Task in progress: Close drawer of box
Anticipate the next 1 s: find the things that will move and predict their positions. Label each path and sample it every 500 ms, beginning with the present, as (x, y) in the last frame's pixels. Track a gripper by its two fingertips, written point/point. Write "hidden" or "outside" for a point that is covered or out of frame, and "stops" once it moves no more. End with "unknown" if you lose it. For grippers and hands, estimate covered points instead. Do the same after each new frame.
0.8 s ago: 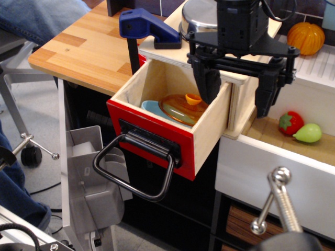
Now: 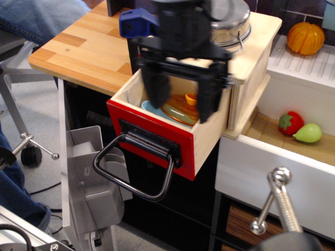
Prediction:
black robot gripper: (158, 107)/(204, 122) (129, 125)/(168, 144) (121, 126)/(159, 143)

